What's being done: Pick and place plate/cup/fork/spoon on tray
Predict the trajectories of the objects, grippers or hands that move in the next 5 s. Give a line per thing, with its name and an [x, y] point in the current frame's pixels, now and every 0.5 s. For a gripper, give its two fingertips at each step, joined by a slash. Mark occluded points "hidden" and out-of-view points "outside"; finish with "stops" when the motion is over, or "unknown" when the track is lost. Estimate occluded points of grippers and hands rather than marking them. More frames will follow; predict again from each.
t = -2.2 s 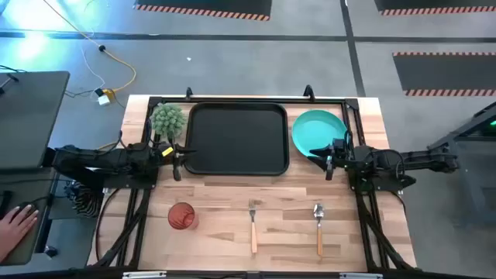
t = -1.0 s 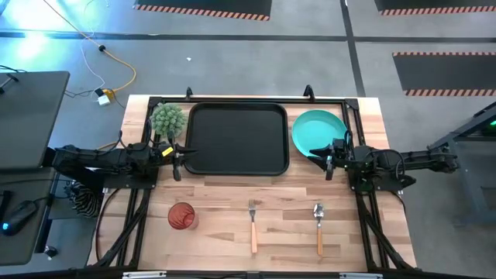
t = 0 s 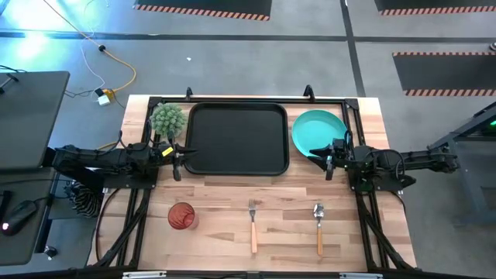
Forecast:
robot's left gripper: [198, 152]/[199, 153] [198, 152]/[199, 154] [198, 152]/[199, 153] [198, 152]/[199, 153] [198, 151]/[198, 153] [197, 145]/[197, 146] [192, 135]/[194, 139] [180, 124]/[180, 130] [179, 140]/[180, 146] [179, 169]/[178, 175] [178, 186]/[178, 192]

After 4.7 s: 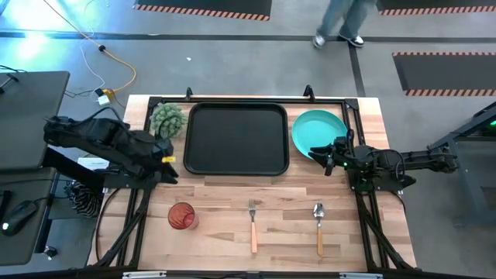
red translucent cup: [183, 216] [183, 216] [183, 216] [183, 216] [183, 216] [190, 211] [201, 201] [214, 161] [209, 123] [204, 106] [204, 108]
robot's left gripper: [177, 178]/[177, 184] [179, 193]/[178, 199] [181, 197]/[182, 204] [179, 201]/[179, 208] [179, 200]/[180, 205] [180, 202]/[180, 203] [194, 191]/[194, 191] [207, 148]/[207, 148] [199, 111]/[199, 111] [198, 95]/[198, 95] [198, 95]/[198, 95]
robot's right gripper: [309, 153]/[310, 149] [309, 153]/[310, 149] [309, 153]/[310, 149] [309, 153]/[310, 149] [309, 153]/[310, 149] [309, 153]/[310, 149] [309, 152]/[310, 148] [309, 151]/[310, 147] [309, 151]/[310, 147] [311, 143]/[313, 140] [312, 142]/[313, 140]

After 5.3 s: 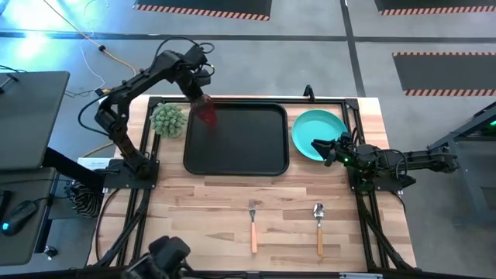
robot's left gripper: [199, 99]/[199, 99] [197, 100]/[197, 100] [194, 98]/[194, 98] [194, 97]/[194, 98] [193, 96]/[195, 99] [192, 94]/[195, 98] [192, 91]/[195, 94] [190, 88]/[193, 91] [194, 87]/[196, 89] [207, 83]/[209, 86] [219, 96]/[221, 100]
robot's right gripper: [311, 143]/[313, 140] [311, 143]/[313, 140] [311, 143]/[313, 140] [311, 143]/[313, 140] [311, 143]/[313, 140] [311, 143]/[313, 140] [311, 143]/[313, 140] [312, 142]/[314, 139] [320, 132]/[319, 130] [329, 119]/[331, 115] [325, 136]/[330, 133]

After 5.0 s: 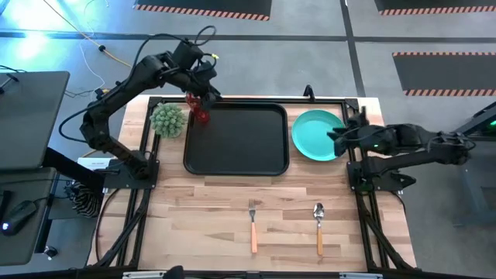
turquoise plate: [319, 135] [319, 135] [319, 135] [319, 135] [319, 135] [319, 135] [320, 136] [324, 139] [320, 132] [306, 119] [282, 101]
robot's left gripper: [219, 95]/[221, 99] [221, 104]/[223, 107] [227, 106]/[228, 110] [222, 110]/[223, 114] [220, 115]/[222, 119] [220, 117]/[221, 120] [219, 119]/[220, 123] [218, 121]/[219, 125] [216, 123]/[217, 127] [207, 122]/[207, 126] [206, 125]/[207, 129]
robot's right gripper: [326, 134]/[331, 131] [315, 151]/[320, 146] [309, 156]/[315, 150] [306, 159]/[311, 153] [304, 160]/[310, 154] [304, 160]/[309, 154] [306, 158]/[307, 158] [307, 158]/[308, 158] [299, 144]/[299, 144] [289, 133]/[289, 133] [274, 122]/[274, 122]

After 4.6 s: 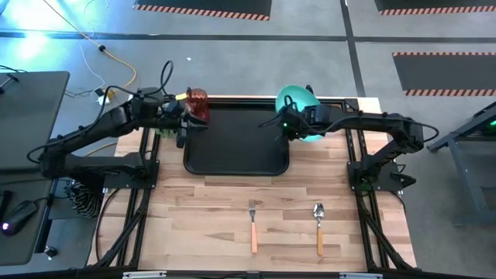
turquoise plate: [300, 113] [275, 97] [254, 102] [242, 120] [238, 133] [237, 139] stops
robot's right gripper: [284, 129]/[284, 129] [268, 120]/[268, 120] [256, 128]/[256, 128] [252, 148]/[252, 148] [252, 156]/[252, 156] [255, 156]/[255, 156] [255, 158]/[255, 158] [255, 158]/[255, 158] [255, 160]/[254, 157] [253, 156]/[251, 153] [260, 151]/[260, 148]

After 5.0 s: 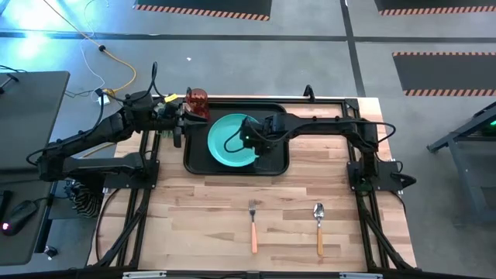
robot's left gripper: [207, 120]/[207, 124] [207, 120]/[207, 124] [208, 118]/[209, 121] [211, 116]/[213, 120] [227, 135]/[228, 138] [242, 158]/[243, 160] [250, 177]/[254, 179] [252, 193]/[258, 195] [249, 206]/[255, 208] [263, 195]/[269, 197] [264, 205]/[270, 208]
robot's right gripper: [260, 151]/[260, 148] [281, 151]/[282, 147] [294, 136]/[296, 132] [305, 126]/[308, 123] [307, 122]/[310, 119] [307, 124]/[309, 120] [306, 124]/[309, 121] [305, 124]/[307, 121] stops

